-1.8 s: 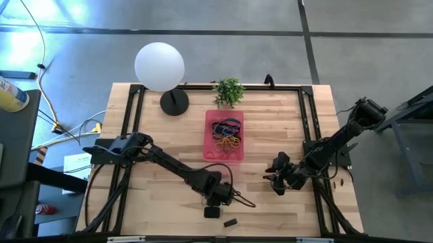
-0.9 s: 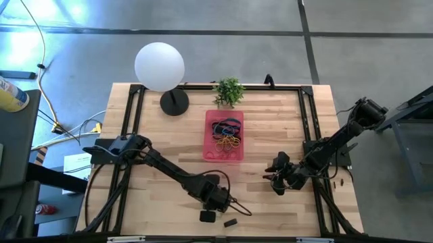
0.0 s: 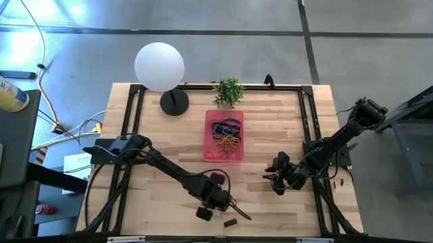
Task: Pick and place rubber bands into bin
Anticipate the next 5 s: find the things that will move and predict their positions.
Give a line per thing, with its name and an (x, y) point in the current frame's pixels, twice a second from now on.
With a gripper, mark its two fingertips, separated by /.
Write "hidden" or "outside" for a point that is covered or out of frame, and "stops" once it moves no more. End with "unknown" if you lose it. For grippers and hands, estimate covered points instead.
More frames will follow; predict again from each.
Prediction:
robot's left gripper: (216, 197)/(215, 202) (217, 199)/(215, 203) (217, 200)/(216, 202) (221, 196)/(221, 196) (236, 172)/(236, 172) (231, 129)/(231, 129) (231, 123)/(231, 123) (231, 128)/(231, 128) (231, 129)/(230, 133) (226, 137)/(224, 142) (224, 158)/(222, 163)
robot's right gripper: (263, 176)/(264, 171) (263, 176)/(264, 171) (263, 176)/(264, 172) (263, 176)/(264, 171) (263, 177)/(264, 172) (263, 177)/(264, 172) (260, 169)/(262, 165) (258, 162)/(260, 159) (257, 163)/(260, 160) (258, 165)/(261, 161) (259, 167)/(261, 162)

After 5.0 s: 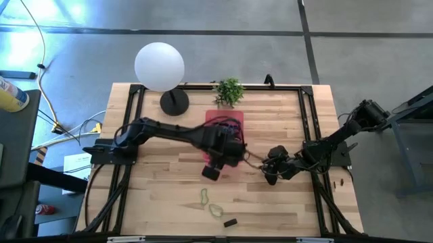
robot's left gripper: (224, 158)/(222, 163) (213, 179)/(211, 185) (209, 189)/(206, 194) (212, 191)/(208, 196) (208, 194)/(204, 198) (208, 196)/(204, 200) (208, 197)/(206, 198) (208, 197)/(207, 197) (217, 191)/(217, 191) (227, 180)/(227, 180) (228, 151)/(228, 151)
robot's right gripper: (259, 167)/(261, 162) (259, 166)/(261, 162) (259, 168)/(261, 164) (262, 173)/(264, 169) (265, 176)/(267, 171) (265, 175)/(267, 171) (265, 175)/(266, 170) (265, 174)/(266, 170) (264, 174)/(266, 170) (263, 177)/(265, 172) (260, 180)/(262, 176)

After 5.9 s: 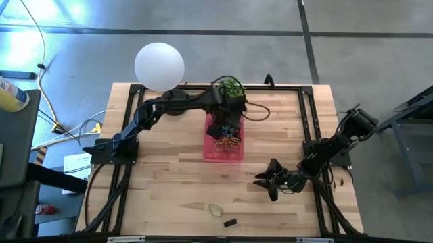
robot's left gripper: (223, 122)/(223, 122) (215, 119)/(215, 119) (215, 118)/(214, 120) (222, 123)/(220, 126) (237, 139)/(235, 144) (226, 174)/(223, 179) (223, 200)/(220, 205) (220, 207)/(217, 211) (220, 202)/(217, 206) (220, 203)/(217, 208) (219, 200)/(217, 204)
robot's right gripper: (254, 182)/(255, 178) (254, 172)/(255, 167) (255, 166)/(256, 161) (255, 169)/(256, 164) (255, 170)/(256, 165) (255, 174)/(256, 168) (255, 173)/(256, 168) (255, 175)/(256, 170) stops

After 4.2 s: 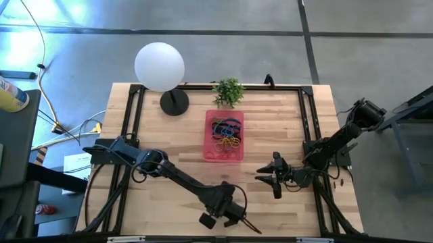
robot's left gripper: (220, 204)/(217, 208) (218, 203)/(216, 207) (219, 203)/(217, 207) (222, 203)/(220, 208) (222, 205)/(219, 210) (222, 205)/(219, 209) (222, 205)/(220, 209) (222, 205)/(219, 209) (220, 210)/(218, 214) (219, 211)/(219, 211) (224, 201)/(224, 201)

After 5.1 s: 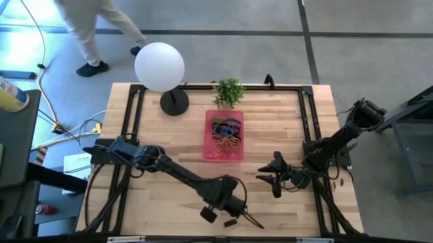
robot's left gripper: (222, 199)/(222, 199) (220, 172)/(220, 172) (224, 142)/(224, 142) (224, 119)/(224, 119) (225, 119)/(225, 119) (225, 116)/(223, 119) (228, 126)/(225, 131) (228, 161)/(225, 166) (218, 188)/(216, 194) (212, 208)/(210, 214) (232, 211)/(227, 215)
robot's right gripper: (256, 177)/(257, 171) (257, 176)/(257, 170) (257, 176)/(258, 170) (257, 171)/(258, 166) (257, 167)/(258, 162) (257, 169)/(258, 164) (257, 172)/(258, 168) (257, 176)/(258, 172) (256, 187)/(255, 181) (246, 186)/(245, 179) (246, 189)/(245, 183)

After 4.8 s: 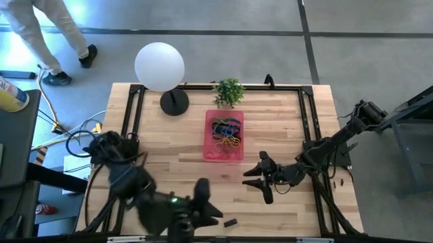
robot's left gripper: (223, 216)/(219, 222) (242, 201)/(237, 206) (215, 145)/(213, 151) (185, 159)/(183, 166) (171, 163)/(171, 170) stops
robot's right gripper: (243, 182)/(243, 176) (251, 193)/(251, 187) (254, 193)/(254, 186) (234, 213)/(232, 207) (233, 222)/(231, 216) (229, 222)/(228, 215) (224, 229)/(222, 223) (230, 231)/(227, 222) (230, 229)/(227, 218) (229, 225)/(227, 220) (227, 220)/(227, 219)

